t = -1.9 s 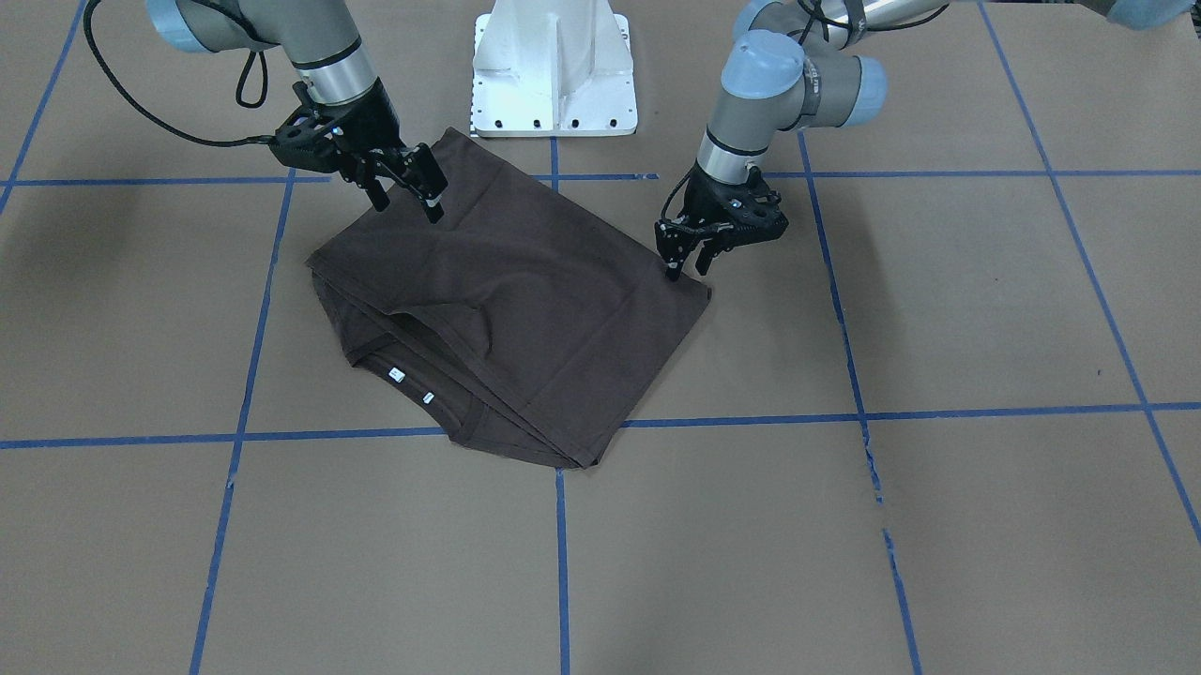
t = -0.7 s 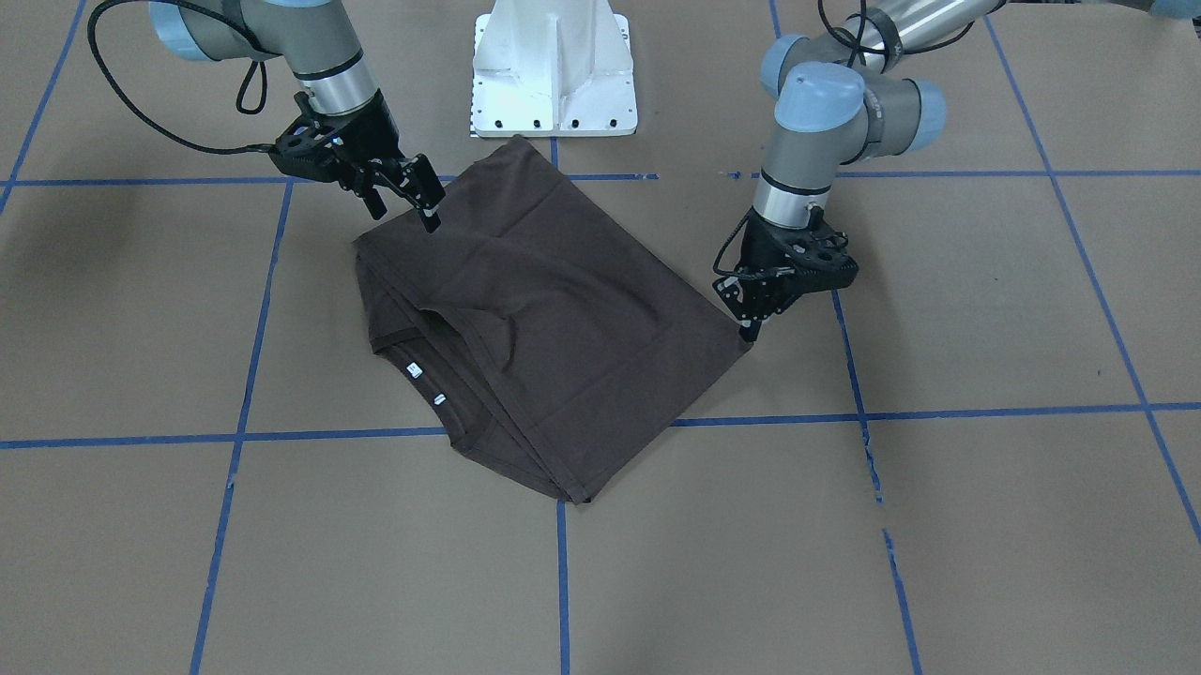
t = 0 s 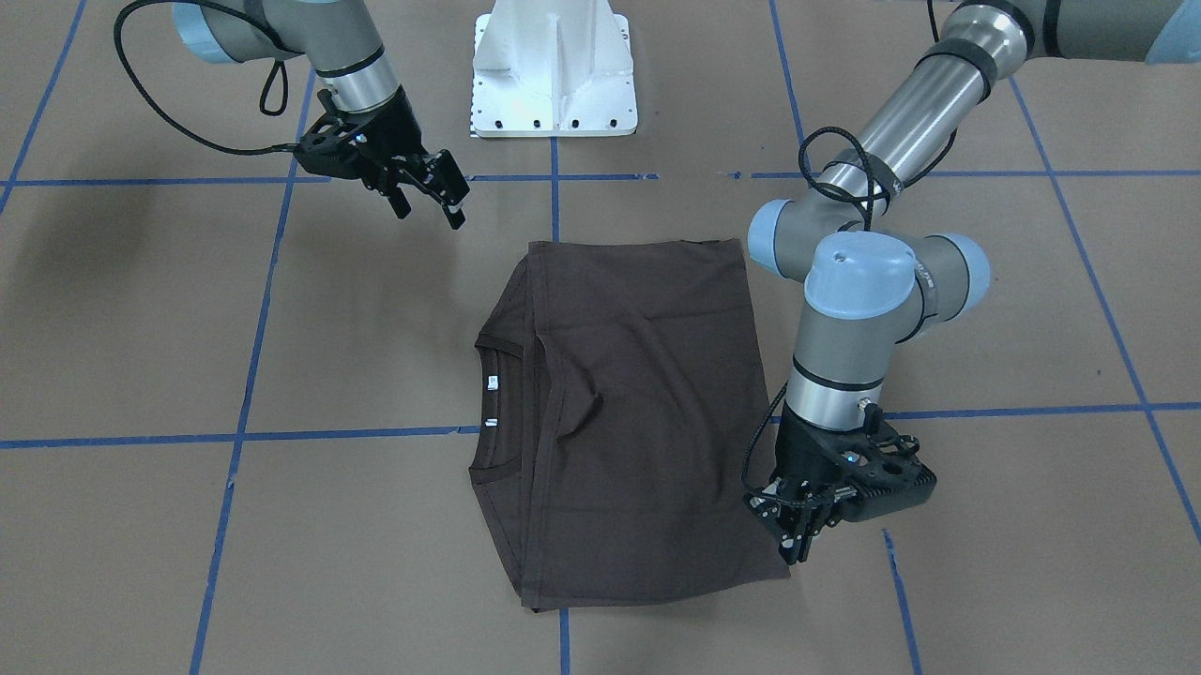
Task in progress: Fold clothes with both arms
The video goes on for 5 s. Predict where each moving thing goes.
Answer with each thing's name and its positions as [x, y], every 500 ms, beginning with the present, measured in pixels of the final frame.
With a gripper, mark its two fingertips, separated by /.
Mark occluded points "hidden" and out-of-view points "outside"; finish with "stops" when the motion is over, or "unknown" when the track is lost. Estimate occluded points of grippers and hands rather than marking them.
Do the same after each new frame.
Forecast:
dark brown t-shirt: [631, 427] [631, 427] [631, 427] [630, 426] [627, 421] [624, 416] [620, 411] [616, 406] [612, 401] stops
robot's left gripper: [795, 556]/[788, 558] [797, 514]/[772, 518] [804, 493]/[780, 496] [804, 493]/[779, 496] [804, 492]/[780, 496] [793, 466]/[770, 469] [725, 331]/[704, 332] [714, 251]/[685, 255] [707, 219]/[676, 226] [706, 224]/[679, 231] [686, 222]/[684, 223]
robot's right gripper: [461, 229]/[411, 220] [523, 241]/[475, 229] [560, 263]/[522, 247] [561, 271]/[527, 256] [549, 268]/[543, 265] [547, 263]/[545, 262] [520, 244]/[518, 243] stops

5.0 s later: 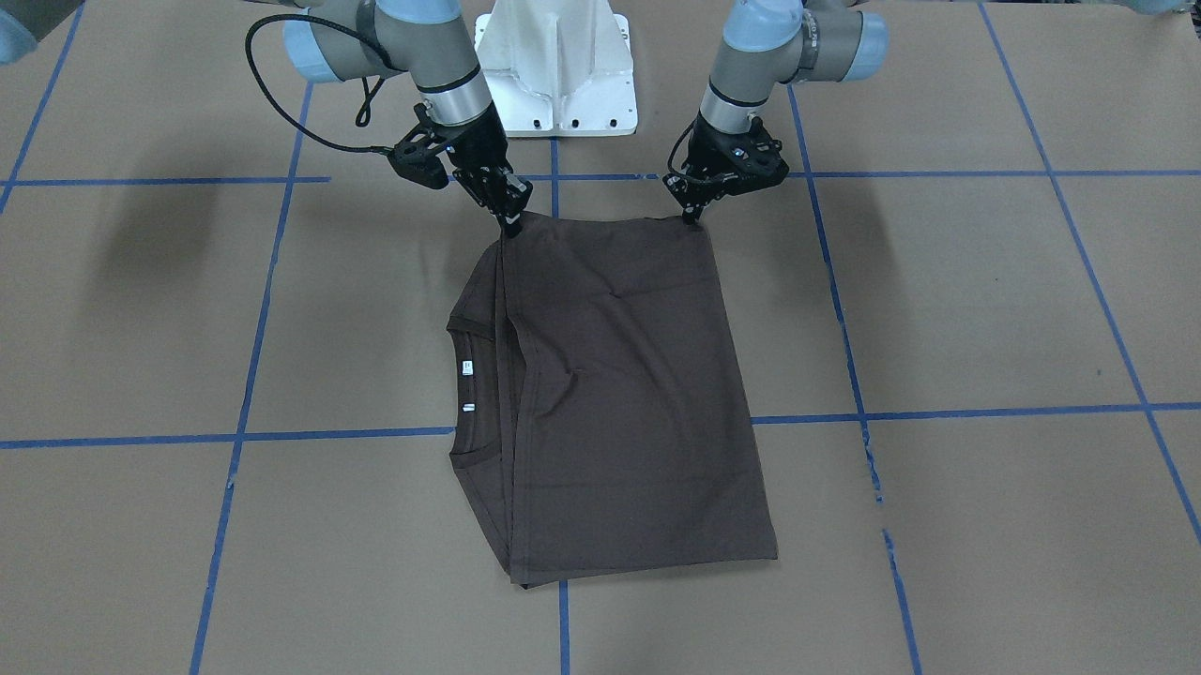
dark brown t-shirt: [612, 401] [583, 339] [563, 303] [562, 325] [565, 356] stops
robot's left gripper: [688, 223]/[685, 224] [656, 167]/[655, 167] [646, 148]/[644, 148] [662, 265]/[661, 265] [688, 401]/[685, 401] [782, 473]/[742, 478] [924, 437]/[875, 435] outside outside outside outside
robot's right gripper: [516, 237]/[513, 237] [499, 184]/[497, 184] [473, 162]/[471, 162] [480, 270]/[477, 269] [503, 408]/[488, 399] [486, 492]/[429, 461] [284, 518]/[220, 491] outside outside outside outside

